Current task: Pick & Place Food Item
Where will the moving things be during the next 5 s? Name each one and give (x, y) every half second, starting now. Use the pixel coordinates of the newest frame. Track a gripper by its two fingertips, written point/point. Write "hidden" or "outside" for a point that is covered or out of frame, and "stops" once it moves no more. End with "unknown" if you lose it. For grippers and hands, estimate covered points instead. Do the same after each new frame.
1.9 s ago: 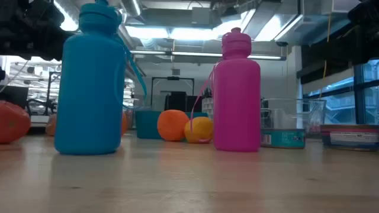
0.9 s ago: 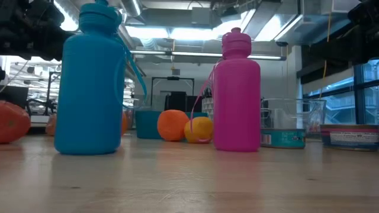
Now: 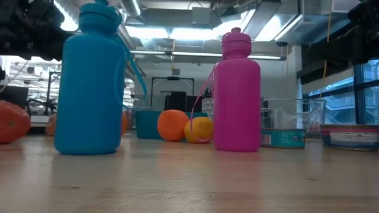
robot's left gripper: (93, 54)/(93, 53) (93, 54)/(93, 53) (93, 54)/(93, 53) (93, 54)/(93, 53) (93, 54)/(92, 53) (94, 49)/(94, 48) (97, 39)/(97, 38) (97, 39)/(96, 38) (99, 42)/(94, 37) (103, 46)/(97, 40) (101, 23)/(100, 19)
robot's right gripper: (310, 50)/(309, 51) (310, 50)/(309, 51) (310, 50)/(309, 51) (310, 50)/(309, 51) (310, 50)/(309, 51) (310, 50)/(309, 51) (310, 50)/(309, 51) (310, 50)/(309, 51) (311, 39)/(310, 40) (308, 31)/(307, 32) (314, 11)/(306, 26)

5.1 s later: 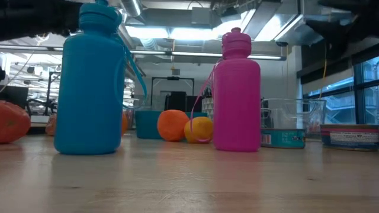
robot's left gripper: (99, 16)/(98, 12) outside outside (117, 2)/outside outside outside outside outside outside stops
robot's right gripper: outside/(307, 20) outside/(307, 18) outside/(311, 9) outside outside outside outside outside outside outside outside

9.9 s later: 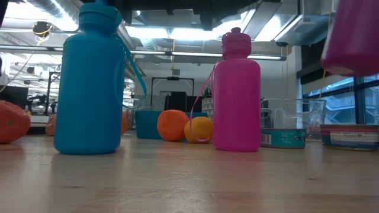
pink water bottle: (361, 19) (336, 13) (300, 12) (297, 11) (294, 11) (340, 10) (369, 9) (372, 7) (353, 1) (346, 0) (344, 0)

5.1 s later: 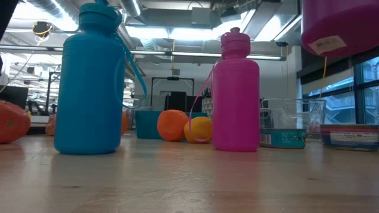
pink water bottle: (343, 0) (340, 2) (309, 4) (252, 0) (200, 0) (176, 14) (169, 38) (171, 57) (162, 62) (147, 71) (142, 79)
robot's left gripper: outside outside outside outside outside outside (171, 12)/(172, 4) (175, 36)/(177, 30) (163, 38)/(166, 33) (148, 51)/(153, 48) (144, 58)/(149, 56)
robot's right gripper: outside outside outside outside outside outside outside outside/(333, 7) outside/(325, 11) outside/(299, 9) (280, 4)/(277, 15)

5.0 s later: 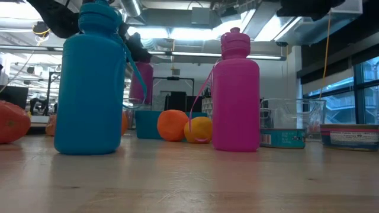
pink water bottle: (142, 79) (140, 89) (140, 101) (139, 104) (138, 107) (138, 109) (139, 109) (138, 109) (137, 110) stops
robot's left gripper: (144, 58)/(149, 56) (143, 71)/(149, 69) (144, 81)/(150, 79) (140, 84)/(146, 83) (137, 82)/(143, 81) (139, 87)/(146, 86) (141, 86)/(147, 85) (141, 86)/(147, 85) (139, 88)/(147, 86) (137, 89)/(147, 85) (141, 83)/(150, 78)
robot's right gripper: (280, 4)/(277, 15) (268, 20)/(266, 26) (264, 25)/(261, 32) (262, 24)/(260, 31) (261, 21)/(259, 29) (260, 19)/(258, 27) (259, 21)/(257, 29) (253, 31)/(252, 37) stops

